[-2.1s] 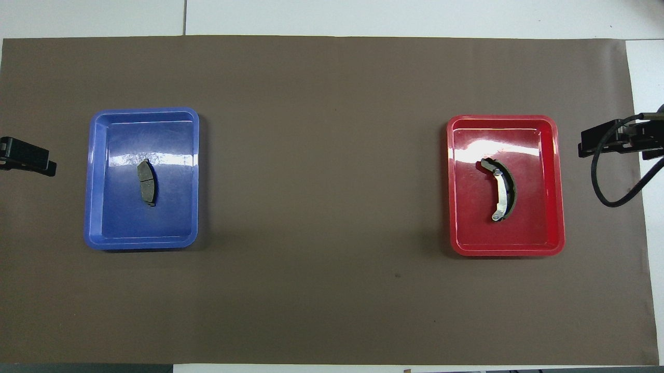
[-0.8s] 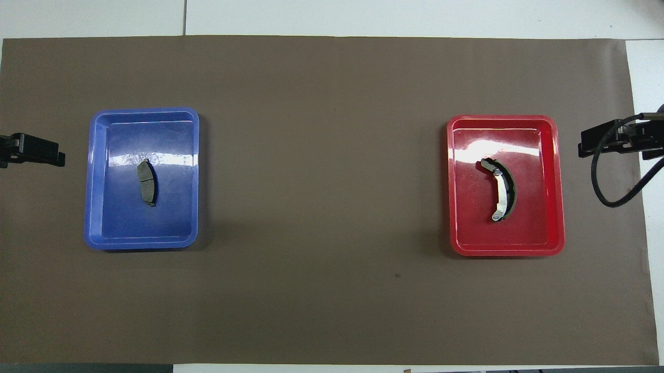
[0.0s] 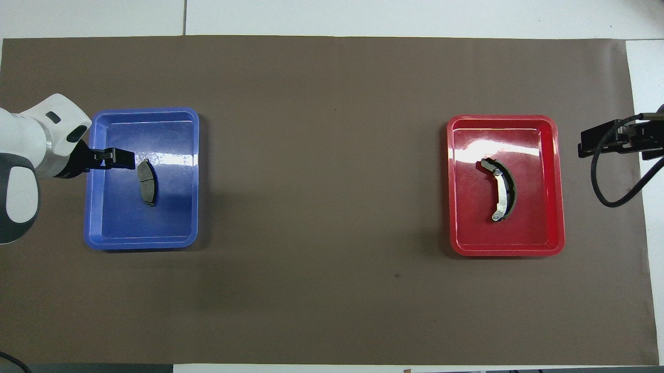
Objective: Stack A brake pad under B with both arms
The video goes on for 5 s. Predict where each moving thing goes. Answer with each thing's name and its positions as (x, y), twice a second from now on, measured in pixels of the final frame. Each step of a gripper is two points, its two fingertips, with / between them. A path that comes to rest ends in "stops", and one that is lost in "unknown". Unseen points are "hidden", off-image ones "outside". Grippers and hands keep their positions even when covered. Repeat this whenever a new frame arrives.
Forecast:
small dark brake pad: (147, 182) (147, 182) (147, 182) (147, 182) (147, 182) (145, 182) (139, 180) (180, 170) (250, 177) (287, 177) (306, 176)
robot's left gripper: (125, 161)/(83, 164) (151, 168)/(113, 171) (152, 171)/(117, 176) (155, 174)/(122, 178) (156, 174)/(123, 178) (149, 174)/(133, 175) (144, 171)/(128, 172) (189, 159)/(174, 160) (262, 166)/(246, 165) (310, 166)/(296, 168) (314, 159)/(280, 166)
robot's right gripper: (645, 152)/(584, 150) (645, 152)/(584, 150) (644, 152)/(584, 150) (644, 152)/(584, 150) (644, 152)/(583, 150) (644, 152)/(583, 150) (644, 152)/(583, 150) (612, 151)/(558, 149) (544, 172)/(503, 173) (529, 185)/(492, 186) (522, 190)/(490, 191)

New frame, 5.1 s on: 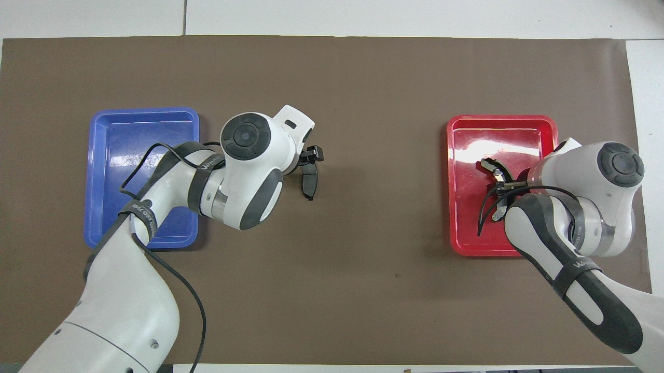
curved brake shoe: (500, 189) (498, 186) (459, 176) (377, 173) hidden hidden hidden hidden hidden (312, 178) (312, 178)
robot's left gripper: (305, 154)/(270, 162) (184, 140)/(143, 142) (91, 148)/(44, 146) (53, 167)/(1, 163) (41, 173)/outside (41, 167)/outside stops
robot's right gripper: (519, 190)/(491, 191) (510, 189)/(494, 188) (473, 175)/(455, 176) (378, 177)/(360, 176) (341, 181)/(325, 181) (330, 179)/(313, 178) (328, 179)/(311, 179) (328, 179)/(311, 179) (335, 179)/(303, 178) (380, 148)/(341, 142) (495, 139)/(451, 127)

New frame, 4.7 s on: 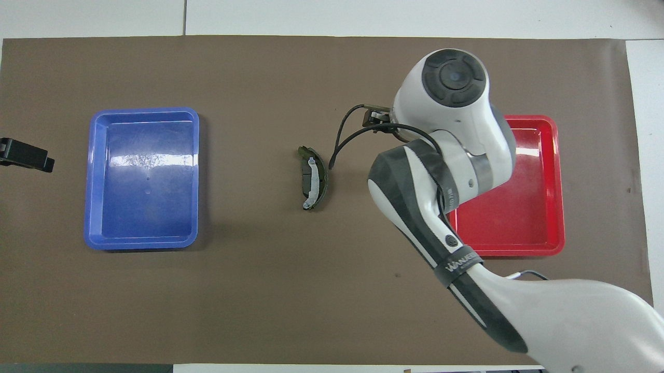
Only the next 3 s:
robot's right gripper: (420, 138)/(379, 128) (523, 145)/(477, 134) (612, 154)/(558, 144) (635, 168)/(576, 158) (642, 169)/(583, 162) (634, 166)/(574, 161) (634, 164)/(574, 162)

